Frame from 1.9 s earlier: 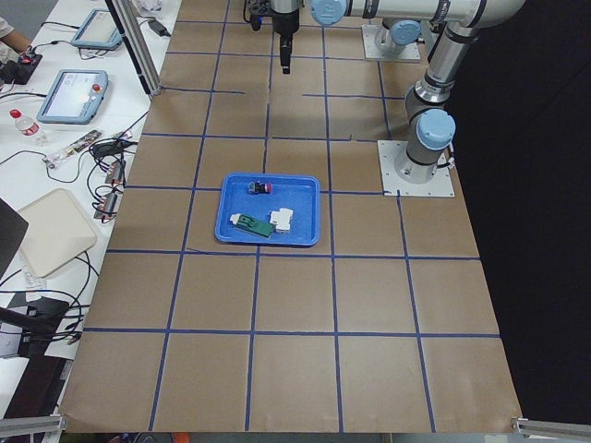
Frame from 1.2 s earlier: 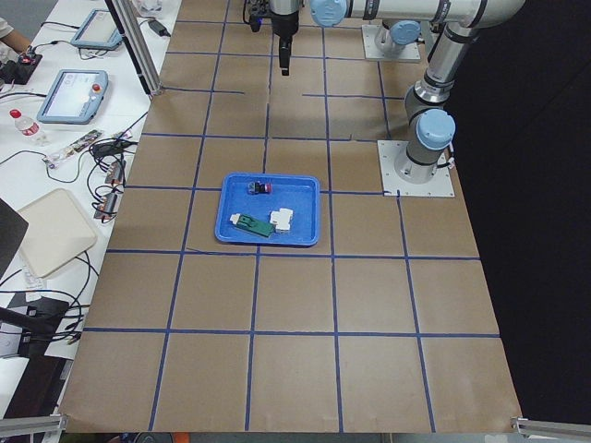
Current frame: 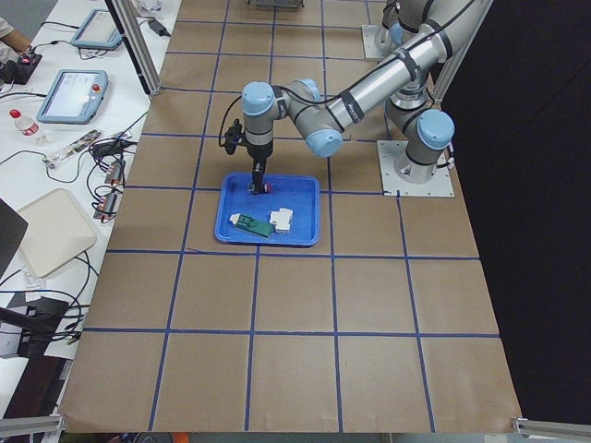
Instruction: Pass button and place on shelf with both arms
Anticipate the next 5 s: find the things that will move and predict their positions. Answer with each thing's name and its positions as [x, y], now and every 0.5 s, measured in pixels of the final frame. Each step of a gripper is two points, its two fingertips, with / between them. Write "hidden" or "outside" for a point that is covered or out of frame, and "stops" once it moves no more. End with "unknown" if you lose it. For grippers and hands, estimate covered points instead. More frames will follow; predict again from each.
red-capped black push button: [260, 188] [260, 188] [260, 188] [260, 188] [260, 188] [255, 179] [252, 140] [259, 70] [271, 34] [284, 7] hidden
robot's left gripper: [261, 188]/[264, 167] [261, 197]/[264, 176] [263, 200]/[265, 179] [266, 201]/[268, 182] [267, 199]/[268, 188] [260, 192]/[263, 184] [250, 152]/[258, 147] [254, 80]/[263, 78] [272, 25]/[281, 25] [281, 8]/[290, 10] [278, 3]/[287, 3]

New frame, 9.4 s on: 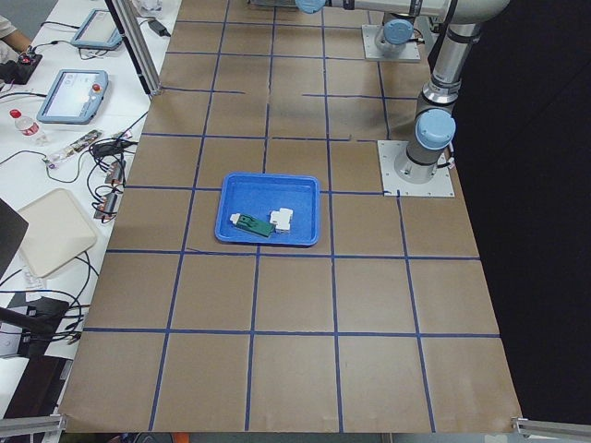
robot's left gripper: outside outside outside [268, 6]/[293, 7] [260, 42]/[284, 36] [259, 67]/[279, 56] [264, 81]/[278, 68] [269, 83]/[273, 66] stops

